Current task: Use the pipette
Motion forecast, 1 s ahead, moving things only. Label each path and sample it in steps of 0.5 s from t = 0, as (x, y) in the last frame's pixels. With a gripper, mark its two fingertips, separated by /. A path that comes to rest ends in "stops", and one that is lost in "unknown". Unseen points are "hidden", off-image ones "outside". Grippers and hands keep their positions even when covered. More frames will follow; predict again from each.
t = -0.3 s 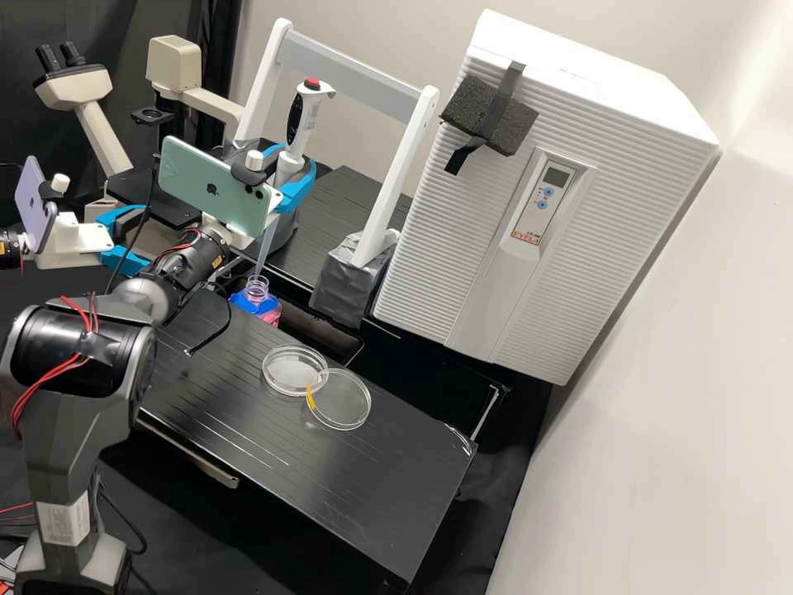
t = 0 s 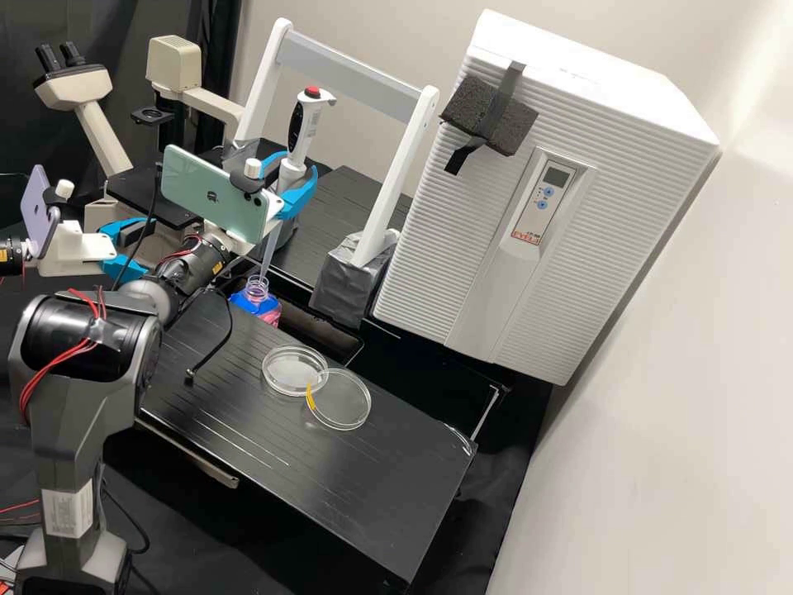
white pipette with red button: (292, 170) (291, 191) (287, 224)
robot's left gripper: (166, 277)/(140, 224) (169, 297)/(151, 243) (169, 302)/(152, 247)
robot's right gripper: (312, 171)/(286, 156) (309, 199)/(284, 184) (305, 228)/(281, 213)

